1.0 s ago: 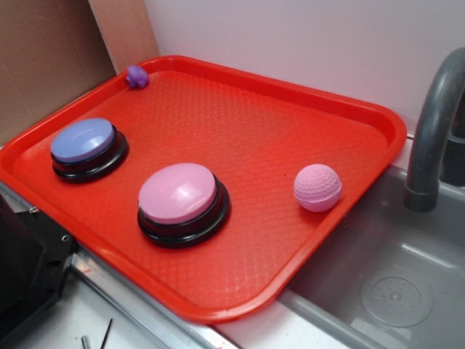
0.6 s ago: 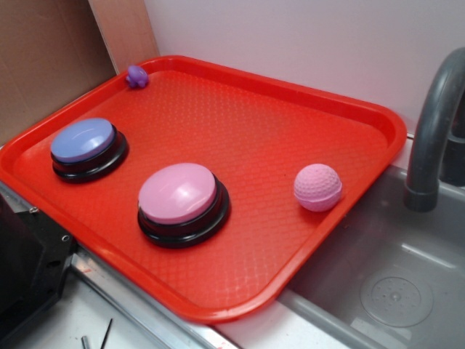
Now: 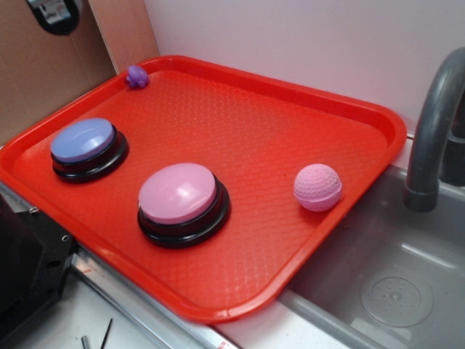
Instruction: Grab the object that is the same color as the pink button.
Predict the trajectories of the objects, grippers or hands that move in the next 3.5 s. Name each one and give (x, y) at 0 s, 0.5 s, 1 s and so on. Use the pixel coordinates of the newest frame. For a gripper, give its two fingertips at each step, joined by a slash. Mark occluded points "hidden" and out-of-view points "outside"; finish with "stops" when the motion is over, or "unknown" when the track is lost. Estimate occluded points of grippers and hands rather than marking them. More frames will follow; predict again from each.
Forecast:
pink dimpled ball: (318, 188) (318, 188) (318, 188) (318, 188) (313, 186) (299, 181) (236, 103) (176, 25)
robot's right gripper: outside/(86, 22) (202, 31)/(179, 73) (278, 95)/(246, 133) (333, 162)/(299, 199) (339, 188)/(309, 222) (324, 192)/(305, 215) (252, 104)/(252, 129) (142, 11)/(159, 19)

